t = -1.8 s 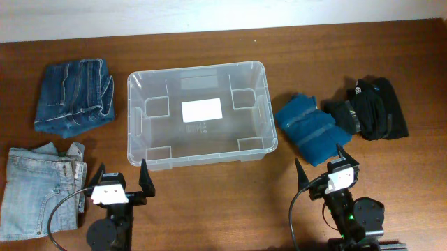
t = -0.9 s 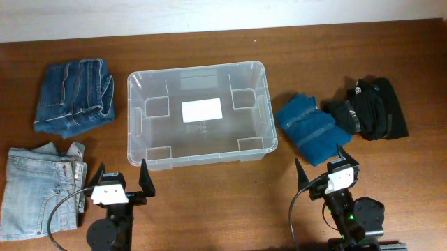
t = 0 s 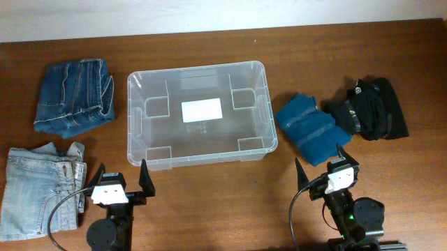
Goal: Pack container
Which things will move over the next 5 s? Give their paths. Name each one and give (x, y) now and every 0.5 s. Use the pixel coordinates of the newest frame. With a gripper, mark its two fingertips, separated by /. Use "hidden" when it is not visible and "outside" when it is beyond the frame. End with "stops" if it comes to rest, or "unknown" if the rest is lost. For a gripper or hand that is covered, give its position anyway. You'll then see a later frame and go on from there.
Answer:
left gripper: (103, 163)/(144, 159) (103, 163)/(144, 159) (103, 163)/(144, 159) (103, 163)/(144, 159) (103, 163)/(144, 159) (105, 144)/(138, 147) (111, 102)/(124, 121) (93, 68)/(98, 95) (56, 61)/(66, 83) (36, 67)/(49, 86) (16, 50)/(34, 70)

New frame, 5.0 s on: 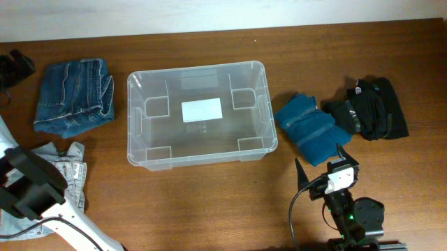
dark blue folded jeans: (75, 97) (75, 97) (75, 97) (82, 95) (90, 93) (96, 85) (94, 71) (97, 48) (94, 30) (159, 47) (194, 77)
left gripper: (16, 50)/(34, 70) (23, 51)/(40, 70) (40, 69)/(53, 86) (57, 82)/(65, 93) (73, 93)/(75, 98) (78, 87)/(77, 92) (75, 62)/(74, 67) (79, 35)/(77, 41) (73, 10)/(70, 17) (143, 26)/(140, 32) (191, 57)/(188, 63)

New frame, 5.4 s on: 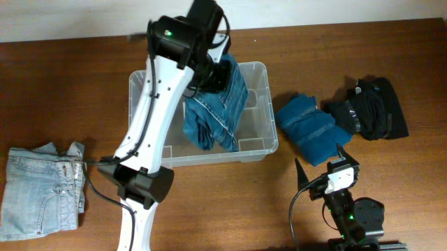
dark blue folded jeans: (215, 104) (203, 108) (205, 102) (207, 96) (207, 92) (199, 93) (197, 93) (192, 95) (183, 97) stops
clear plastic container: (202, 114) (203, 113) (206, 106) (210, 100) (213, 94) (210, 91) (210, 91) (206, 90) (197, 89) stops
left gripper: (225, 85)/(221, 91) (207, 85)/(203, 92) (203, 85)/(199, 92) (198, 85)/(195, 92) (193, 84)/(190, 92) (182, 85)/(180, 93) (190, 76)/(185, 82) (184, 79)/(179, 85) (170, 84)/(166, 91) (214, 75)/(207, 89) (240, 75)/(228, 93)

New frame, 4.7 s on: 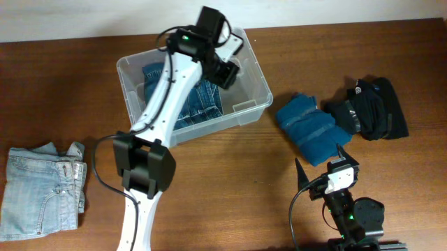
light blue folded jeans: (43, 190) (43, 190) (43, 190) (43, 190) (43, 190) (43, 190) (43, 190) (43, 190) (49, 184) (51, 150) (52, 110)
left gripper: (237, 71)/(228, 89) (241, 78)/(228, 95) (245, 85)/(228, 102) (168, 57)/(161, 79) (63, 79)/(68, 106) (4, 151)/(8, 160) (9, 156)/(14, 168) (25, 167)/(29, 176) (37, 163)/(34, 170) (42, 128)/(38, 134) (46, 85)/(42, 91)

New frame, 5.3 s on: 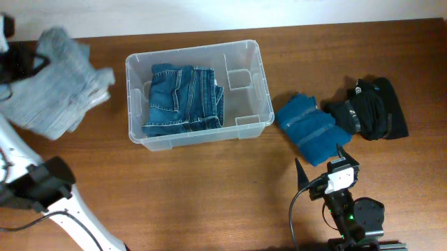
dark blue folded jeans: (184, 100) (184, 100) (184, 100) (184, 100) (184, 100) (184, 100) (184, 100) (179, 100) (175, 100) stops
light blue folded jeans: (53, 86) (115, 80) (176, 73) (182, 84) (188, 95) (190, 100) (187, 100) (179, 100) (175, 100) stops
clear plastic container: (198, 94) (198, 94) (198, 94) (198, 94) (198, 94) (198, 94) (198, 94) (192, 95) (189, 96) stops
left gripper: (48, 59)/(44, 66) (106, 48)/(102, 57) (164, 36)/(159, 49) (169, 46)/(159, 57) (173, 55)/(158, 65) (192, 62)/(180, 75) (197, 81)/(183, 95) (182, 84)/(168, 95) (157, 58)/(151, 76) (129, 25)/(133, 54) (132, 23)/(137, 53)
right gripper: (296, 158)/(337, 144) (296, 158)/(337, 144) (296, 158)/(337, 144) (296, 158)/(337, 144) (296, 158)/(337, 144) (296, 158)/(337, 144) (296, 158)/(337, 144) (296, 158)/(337, 144) (296, 158)/(337, 144) (296, 158)/(337, 144) (299, 155)/(310, 133)

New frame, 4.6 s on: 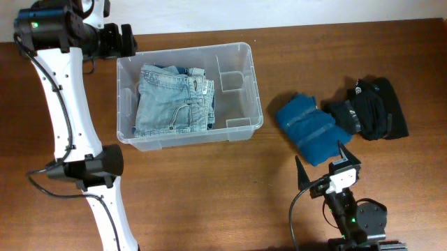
teal taped cloth bundle: (312, 129) (312, 129) (312, 129) (311, 128) (310, 128) (299, 104) (282, 65) (255, 70) (242, 81) (230, 93) (226, 97)
right gripper: (296, 155)/(339, 141) (300, 155)/(303, 131) (299, 128)/(307, 109) (309, 134)/(317, 117) (319, 141)/(327, 126) (314, 121)/(321, 107) (298, 83)/(304, 70) (267, 87)/(272, 74) (245, 96)/(251, 82) (224, 106)/(229, 91) (212, 108)/(218, 93)

